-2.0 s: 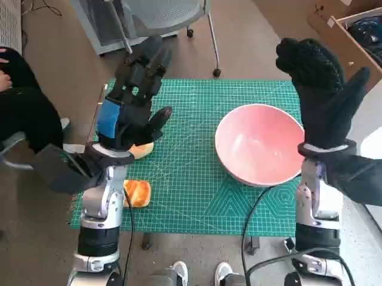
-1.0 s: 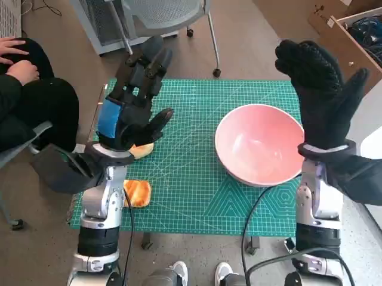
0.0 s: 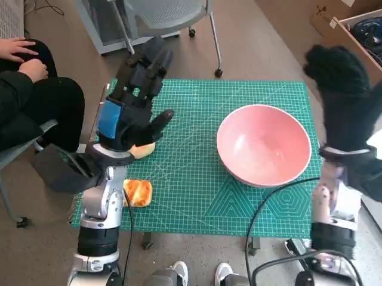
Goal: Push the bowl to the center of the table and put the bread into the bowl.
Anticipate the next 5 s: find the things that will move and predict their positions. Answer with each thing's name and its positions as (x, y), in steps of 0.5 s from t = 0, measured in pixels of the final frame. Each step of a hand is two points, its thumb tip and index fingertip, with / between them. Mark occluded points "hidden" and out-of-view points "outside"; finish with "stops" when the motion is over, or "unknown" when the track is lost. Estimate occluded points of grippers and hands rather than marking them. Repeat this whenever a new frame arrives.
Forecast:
pink bowl: (261, 145) (261, 145) (261, 145) (261, 145) (242, 144) (227, 145) (221, 144) stops
hand on the left: (173, 111)/(171, 51) (172, 111)/(170, 52) (171, 111)/(169, 51) (170, 110)/(168, 51) (166, 112)/(163, 52) (160, 113)/(155, 54) (155, 114)/(149, 57) (156, 114)/(148, 58) (152, 122)/(145, 64) (142, 141)/(139, 79) (132, 161)/(132, 95)
hand on the right: (381, 79)/(338, 47) (381, 94)/(361, 64) (381, 113)/(362, 86) (356, 112)/(328, 98) (319, 111)/(292, 105) (300, 104)/(272, 100) (295, 99)/(267, 95) (330, 80)/(296, 67) (356, 66)/(315, 45) (352, 65)/(310, 43) (349, 65)/(305, 42)

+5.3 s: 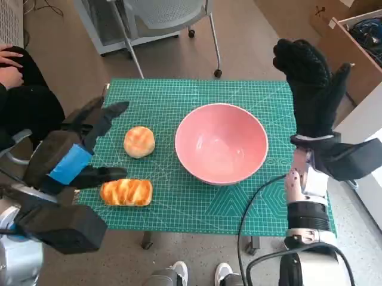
long striped bread: (126, 192) (126, 192) (126, 192) (126, 192) (126, 192) (126, 188) (125, 188) (119, 168) (111, 134) (162, 108) (203, 126)
hand on the left: (126, 173)/(128, 104) (126, 193)/(137, 131) (127, 211)/(147, 154) (127, 213)/(148, 162) (125, 212)/(143, 167) (123, 204)/(141, 168) (122, 203)/(140, 173) (119, 184)/(139, 154) (115, 154)/(139, 120) (154, 127)/(184, 94) (190, 136)/(228, 117)
hand on the right: (347, 64)/(301, 41) (344, 62)/(298, 39) (342, 61)/(297, 38) (346, 62)/(300, 39) (348, 63)/(301, 40) (348, 65)/(301, 41) (349, 69)/(302, 46) (352, 72)/(305, 49) (355, 74)/(308, 51) (352, 75)/(306, 51) (358, 79)/(310, 54)

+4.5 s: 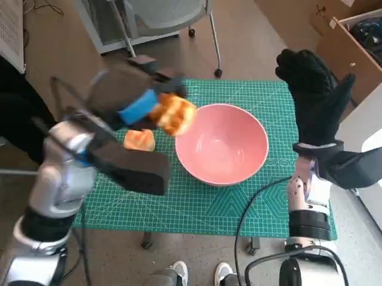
long striped bread: (162, 108) (203, 126) (205, 137) (208, 147) (208, 151) stops
hand on the left: (154, 127)/(184, 94) (190, 136)/(228, 117) (190, 136)/(228, 114) (191, 135)/(229, 110) (192, 141)/(232, 94) (168, 130)/(200, 73) (127, 136)/(144, 76) (124, 146)/(140, 92) (127, 155)/(147, 112) (131, 160)/(155, 118) (134, 159)/(158, 124)
hand on the right: (352, 75)/(306, 51) (358, 79)/(310, 54) (359, 80)/(311, 54) (360, 81)/(313, 54) (355, 78)/(307, 52) (350, 77)/(303, 54) (351, 76)/(304, 52) (347, 74)/(301, 51) (352, 73)/(306, 50) (355, 73)/(308, 49) (359, 71)/(311, 47)

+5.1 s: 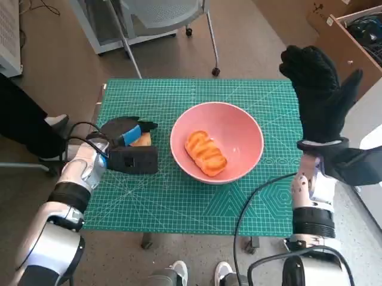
round bread bun: (138, 142) (133, 138) (135, 107) (162, 89) (187, 94) (199, 108) (212, 122) (227, 144) (229, 148) (223, 135) (221, 135)
hand on the left: (135, 159)/(158, 126) (133, 153)/(152, 133) (141, 124)/(156, 101) (169, 109)/(187, 85) (188, 112)/(212, 86) (194, 122)/(222, 90) (199, 131)/(232, 95) (204, 139)/(236, 94) (204, 130)/(225, 72) (186, 102)/(178, 35) (167, 97)/(153, 35)
hand on the right: (360, 71)/(311, 46) (360, 72)/(312, 48) (360, 72)/(312, 48) (358, 72)/(310, 48) (357, 73)/(309, 49) (357, 76)/(310, 51) (357, 78)/(310, 52) (357, 78)/(309, 52) (358, 75)/(309, 48) (358, 70)/(306, 44) (354, 62)/(301, 35)

